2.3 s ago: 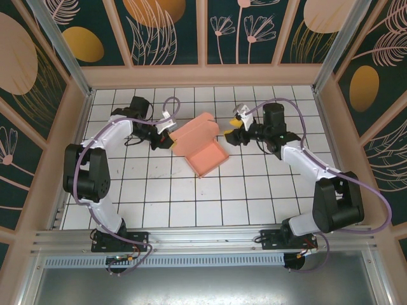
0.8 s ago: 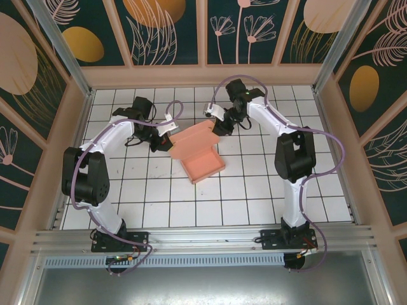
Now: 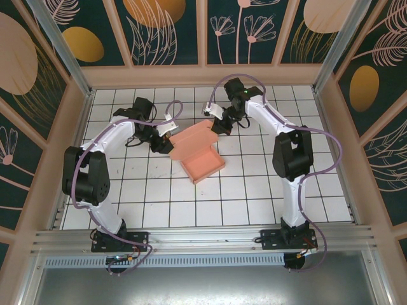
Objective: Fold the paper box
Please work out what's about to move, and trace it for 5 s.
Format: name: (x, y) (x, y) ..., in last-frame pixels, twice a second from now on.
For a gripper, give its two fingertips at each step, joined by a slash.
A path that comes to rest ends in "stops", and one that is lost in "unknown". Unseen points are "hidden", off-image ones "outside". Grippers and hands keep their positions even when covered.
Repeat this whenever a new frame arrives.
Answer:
salmon paper box: (198, 151) (198, 143) (197, 134) (202, 131) (206, 134) (206, 136) (206, 137) (205, 142) (204, 144) stops
robot's left gripper: (171, 146)/(173, 149) (173, 146)/(173, 146) (176, 127)/(176, 127) (185, 121)/(185, 121) (189, 123)/(189, 123) (190, 126)/(190, 126) (190, 127)/(190, 127) (189, 130)/(189, 130) (188, 133)/(188, 133) stops
robot's right gripper: (212, 131)/(212, 131) (212, 130)/(212, 130) (215, 122)/(215, 122) (221, 118)/(221, 118) (224, 125)/(224, 125) (225, 128)/(225, 128) (224, 129)/(224, 129) (224, 135)/(224, 135) (223, 137)/(223, 138) (222, 141)/(222, 142) (221, 142)/(222, 142)

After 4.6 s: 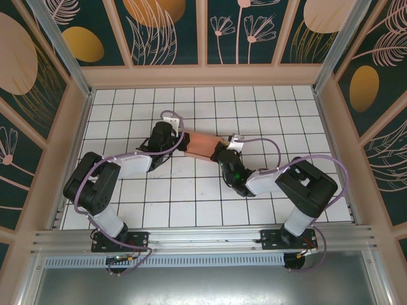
salmon paper box: (204, 146) (203, 146) (205, 140) (204, 140) (205, 140) (204, 138) (204, 138) (204, 137) (205, 136) stops
robot's right gripper: (222, 142)/(222, 142) (219, 143)/(225, 144) (225, 143)/(239, 144) (241, 123)/(251, 127) (235, 137)/(235, 137) (235, 129)/(241, 131) (224, 128)/(235, 122) (222, 127)/(226, 123) (222, 127)/(224, 126) (221, 124)/(222, 124) (219, 125)/(219, 125)

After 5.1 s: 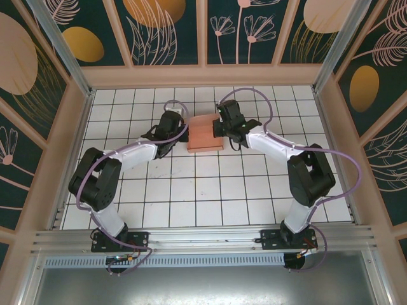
salmon paper box: (205, 133) (204, 134) (201, 137) (201, 140) (202, 138) (203, 143) (202, 149) (202, 149) (201, 150) (204, 148) (209, 144)
robot's left gripper: (184, 128)/(184, 128) (186, 128)/(186, 128) (185, 129)/(185, 129) (185, 133)/(185, 133) (185, 133)/(185, 133) (184, 138)/(185, 138) (181, 145)/(185, 145) (169, 150)/(186, 152) (166, 137)/(185, 136) (177, 144)/(190, 141) (181, 146)/(192, 143)
robot's right gripper: (219, 125)/(219, 125) (219, 128)/(219, 128) (218, 134)/(218, 134) (217, 141)/(218, 141) (210, 149)/(225, 147) (217, 122)/(232, 125) (215, 123)/(229, 127) (213, 130)/(228, 134) (213, 144)/(228, 147) (213, 146)/(228, 148) (218, 134)/(232, 137)

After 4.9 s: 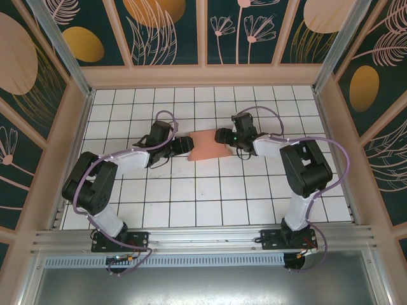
salmon paper box: (209, 144) (209, 144) (209, 145) (207, 144) (205, 143) (203, 142) (207, 135) (216, 126) stops
robot's left gripper: (181, 147)/(192, 144) (185, 145)/(193, 143) (187, 145)/(191, 144) (184, 145)/(188, 144) (182, 145)/(185, 144) (179, 147)/(186, 144) (166, 134)/(185, 136) (181, 128)/(199, 146) (186, 128)/(196, 143) (190, 131)/(198, 144) (194, 133)/(200, 144)
robot's right gripper: (218, 136)/(232, 139) (223, 135)/(234, 139) (222, 134)/(233, 139) (218, 135)/(231, 142) (214, 138)/(221, 144) (215, 139)/(219, 143) (220, 133)/(223, 137) (230, 126)/(232, 130) (232, 128)/(233, 133) stops

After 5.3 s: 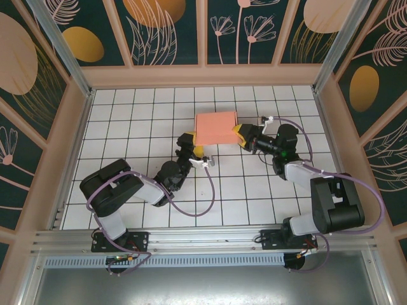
salmon paper box: (217, 128) (216, 129) (214, 130) (215, 139) (218, 157) (220, 167) stops
robot's left gripper: (195, 133)/(201, 144) (196, 135)/(200, 142) (197, 137)/(200, 142) (199, 139)/(203, 145) (203, 158)/(205, 166) (203, 166)/(204, 174) (204, 166)/(206, 173) stops
robot's right gripper: (234, 129)/(234, 134) (231, 132)/(231, 137) (231, 130)/(231, 138) (252, 123)/(254, 132) (253, 128)/(264, 128) (241, 151)/(253, 144) (241, 158)/(249, 153) (242, 159)/(247, 156) (245, 158)/(246, 158) stops

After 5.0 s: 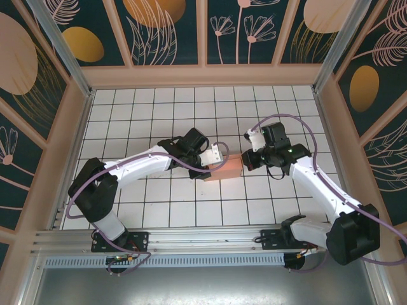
salmon paper box: (223, 167) (224, 166) (225, 166) (225, 166) (225, 166) (224, 165) (222, 165) (217, 164) (215, 163) stops
robot's left gripper: (207, 166)/(209, 173) (209, 165)/(211, 172) (209, 165)/(211, 172) (209, 165)/(211, 172) (209, 165)/(212, 172) (210, 165)/(212, 172) (206, 163)/(207, 170) (202, 160)/(203, 168) (202, 159)/(204, 170) (202, 148)/(211, 167) (186, 144)/(200, 155)
robot's right gripper: (243, 158)/(243, 158) (243, 158)/(243, 158) (246, 154)/(253, 153) (246, 155)/(248, 154) (245, 155)/(245, 155) (245, 156)/(245, 156) (241, 156)/(241, 156) (237, 158)/(237, 158) (235, 157)/(235, 157) stops

